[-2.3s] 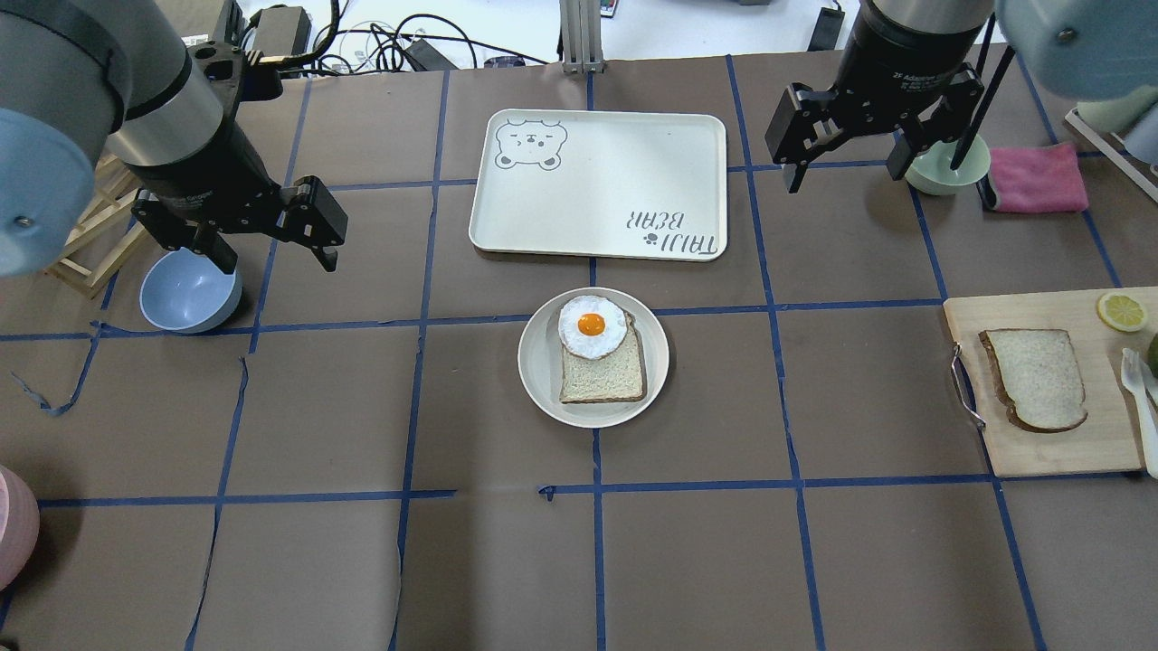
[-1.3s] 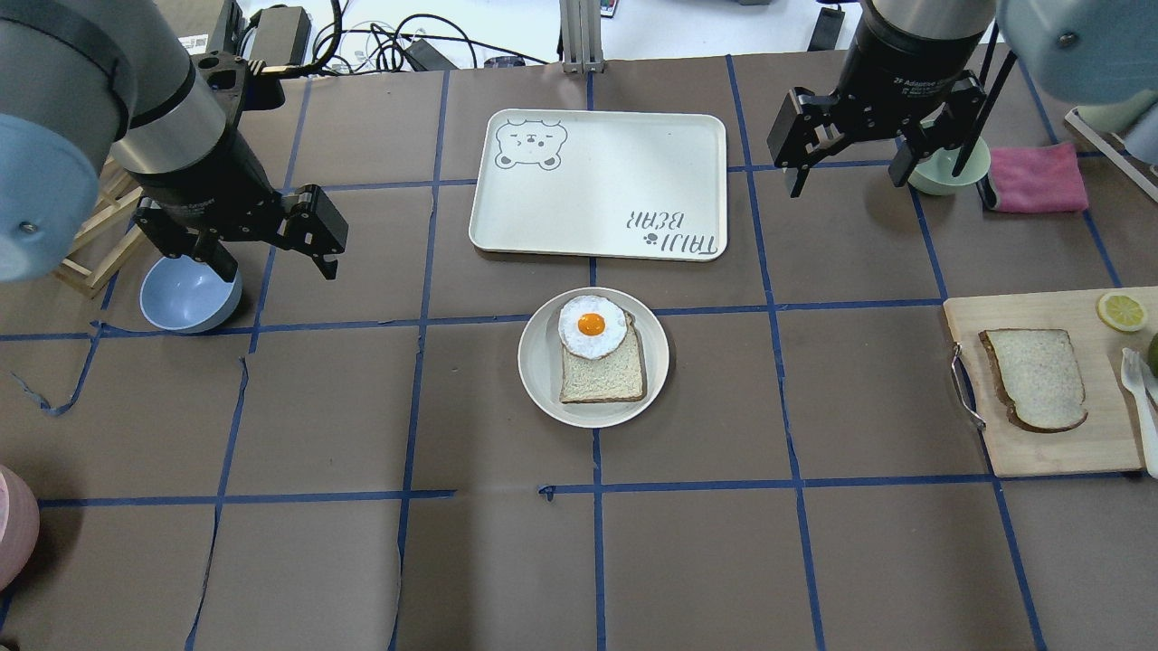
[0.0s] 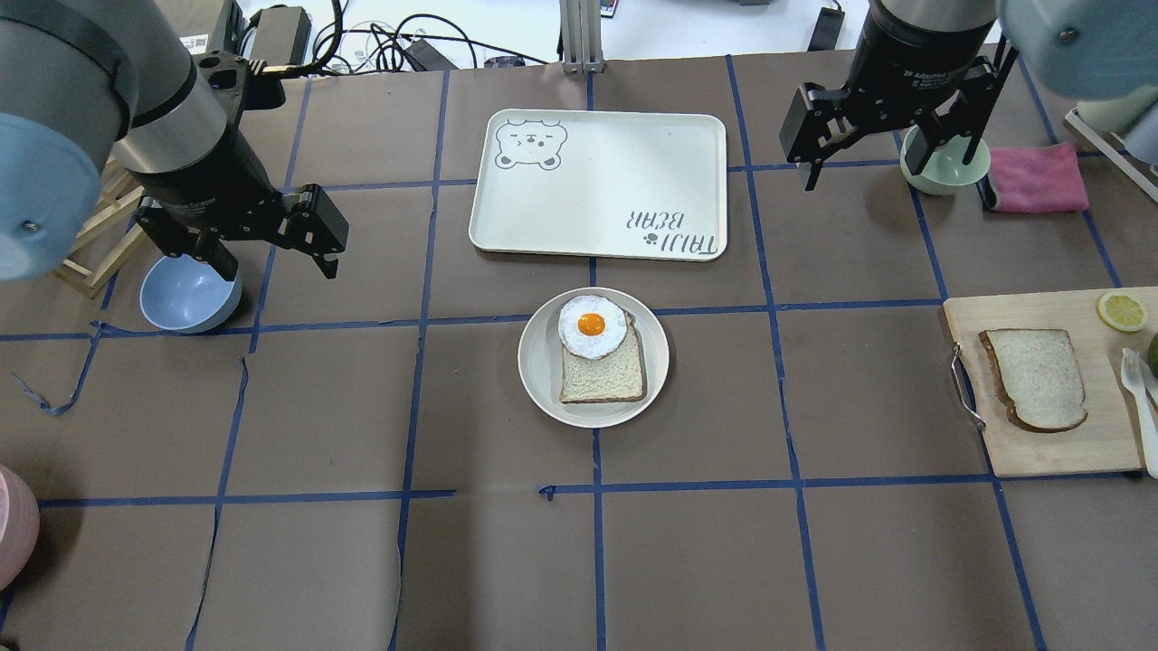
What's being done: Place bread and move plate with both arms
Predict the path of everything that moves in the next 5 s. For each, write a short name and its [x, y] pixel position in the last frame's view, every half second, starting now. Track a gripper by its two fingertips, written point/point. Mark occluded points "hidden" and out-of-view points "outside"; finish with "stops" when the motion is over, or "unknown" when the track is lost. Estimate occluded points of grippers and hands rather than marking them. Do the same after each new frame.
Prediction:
robot's right gripper: [810, 181]/[907, 168] [789, 173]/[884, 168] [786, 184]/[880, 180] [783, 176]/[875, 172] [854, 228]/[947, 221] [936, 285]/[1024, 284] [979, 336]/[1051, 331] [984, 358]/[1038, 351] [991, 367]/[1027, 362] stops

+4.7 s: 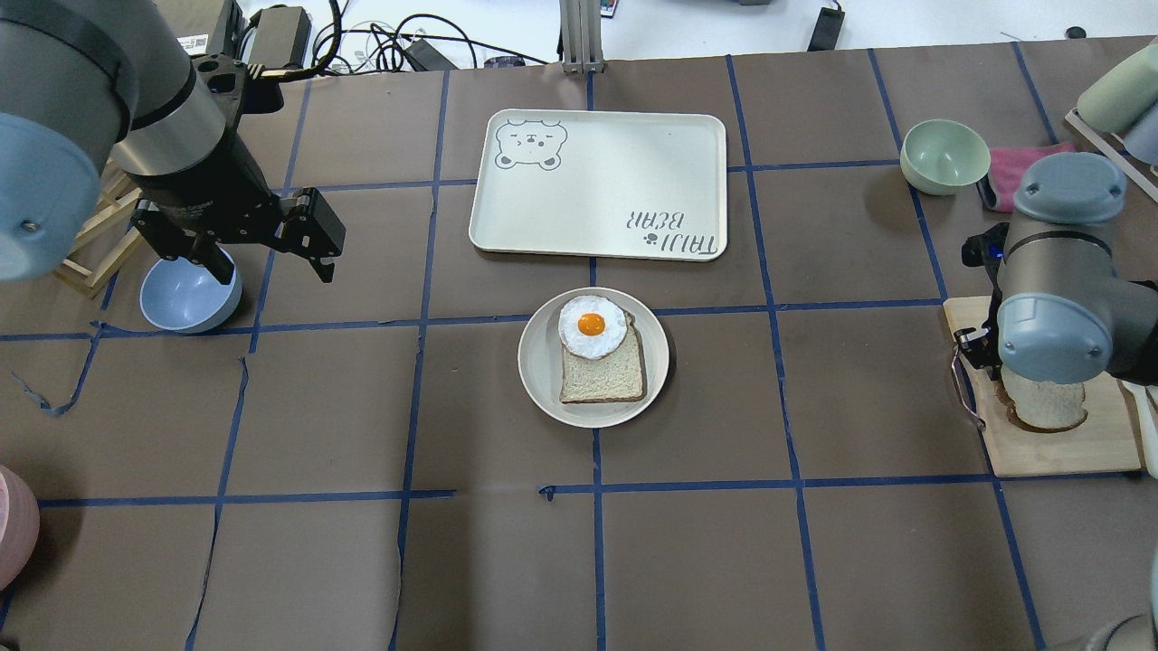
bread slice with dark crust: [1035, 380] [1036, 380] [1044, 381] [1047, 377] [1046, 364] [995, 333] [885, 287] [762, 306] [638, 326] [611, 337] [611, 344]
robot's right gripper: [993, 371]/[1026, 366] [991, 375]/[1020, 371] [1007, 379]/[1015, 378] [1012, 373]/[1018, 372] [1017, 360]/[1022, 359] [999, 313]/[1003, 312] [826, 265]/[830, 264] [630, 274]/[633, 273] [585, 309]/[588, 309] [586, 327]/[589, 326] [576, 331]/[588, 331]

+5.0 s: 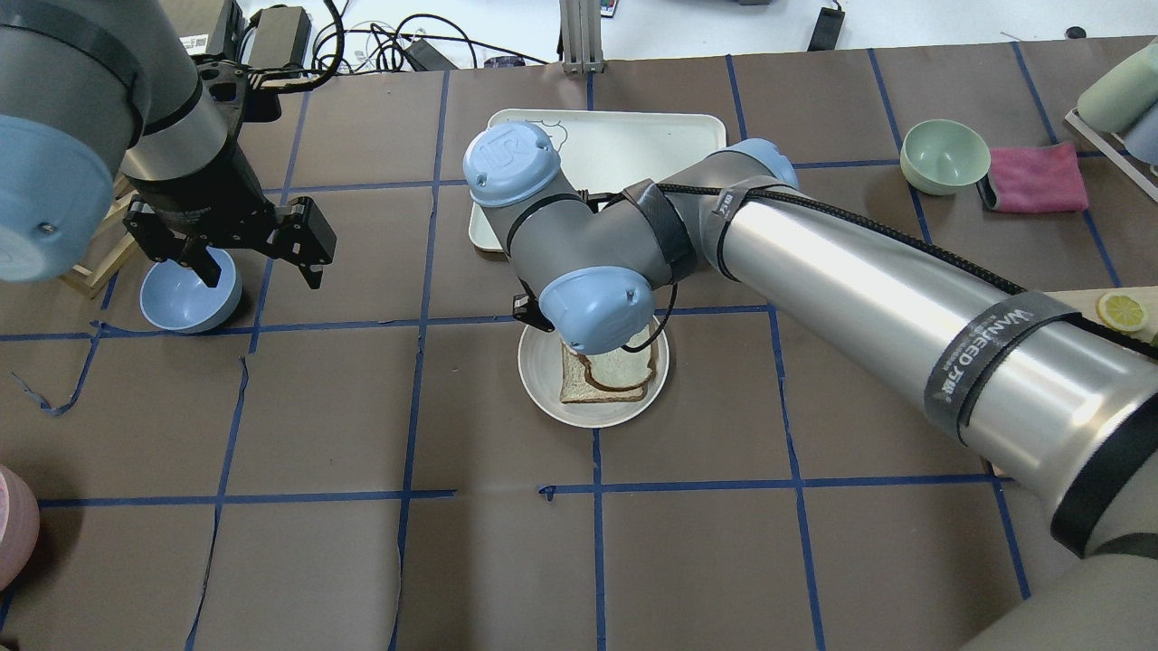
bread slice with dark crust: [612, 344] [610, 344] [610, 344] [610, 344] [610, 344] [610, 344] [610, 343] [603, 337] [606, 326] [611, 307] [585, 216]
round white plate: [593, 356] [593, 356] [593, 356] [593, 356] [593, 356] [593, 356] [593, 356] [590, 353] [594, 341] [597, 322] [569, 234]
square bread slice: [603, 362] [603, 362] [603, 362] [603, 362] [603, 362] [603, 362] [602, 361] [599, 357] [603, 344] [606, 325] [579, 239]
fried egg: hidden [592, 325] [592, 325] [592, 325] [592, 325] [592, 325] [591, 325] [587, 322] [590, 310] [592, 291] [565, 205]
robot's left gripper: [220, 281]/[313, 282] [216, 285]/[307, 283] [219, 283]/[308, 279] [319, 283]/[395, 282] [428, 322]/[490, 321] [477, 342]/[524, 340] [497, 351]/[529, 348] [517, 354]/[523, 354] [522, 338]/[525, 337] [515, 297]/[517, 297] [496, 233]/[499, 233]
robot's right gripper: [580, 332]/[588, 332] [528, 293]/[592, 288] [631, 229]/[710, 217] [740, 196]/[836, 184] [783, 183]/[876, 166] [777, 190]/[866, 173] [781, 191]/[870, 173] [796, 186]/[890, 168] stops

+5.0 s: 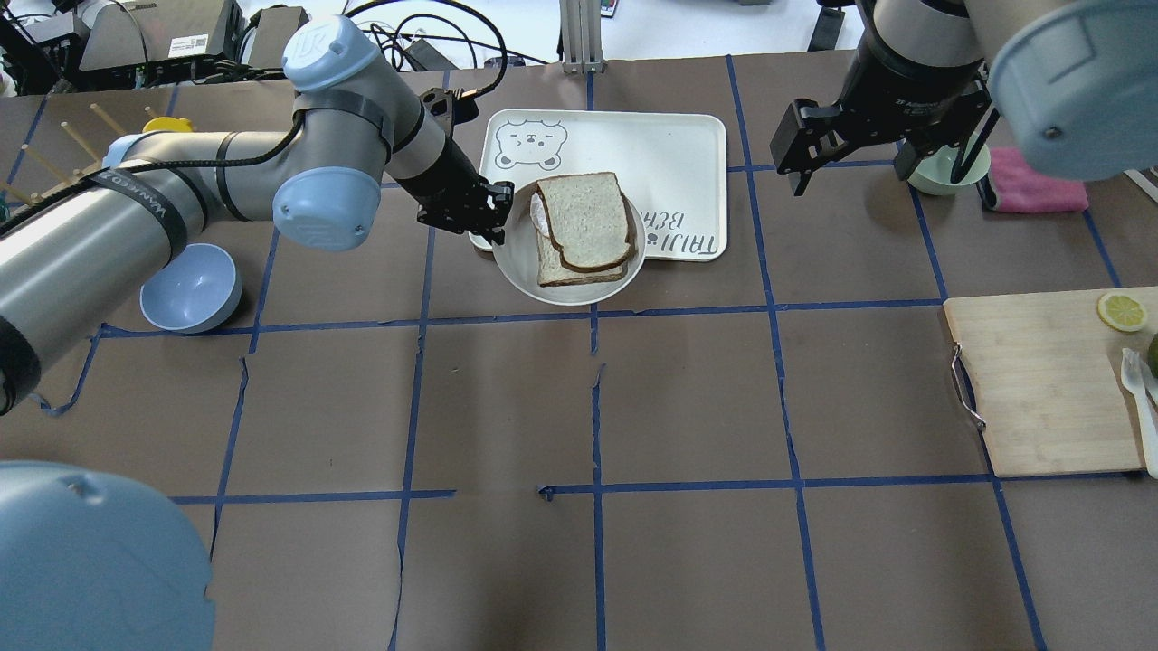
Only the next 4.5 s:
bread slice with dark crust: [584, 221] [591, 163] [595, 152] [601, 157] stops
round white plate: [568, 239] [577, 179] [585, 166] [590, 174] stops
square bread slice: [579, 244] [586, 184] [594, 172] [598, 178] stops
fried egg: [565, 210] [573, 152] [581, 143] [585, 150] stops
robot's left gripper: [497, 239]/[499, 239] [507, 175]/[509, 175] [522, 167]/[524, 166] [518, 176]/[534, 172] [467, 159]/[520, 143] [373, 145]/[439, 135] [271, 145]/[356, 140] [244, 209]/[336, 205] [253, 221]/[343, 216] [248, 229]/[339, 224]

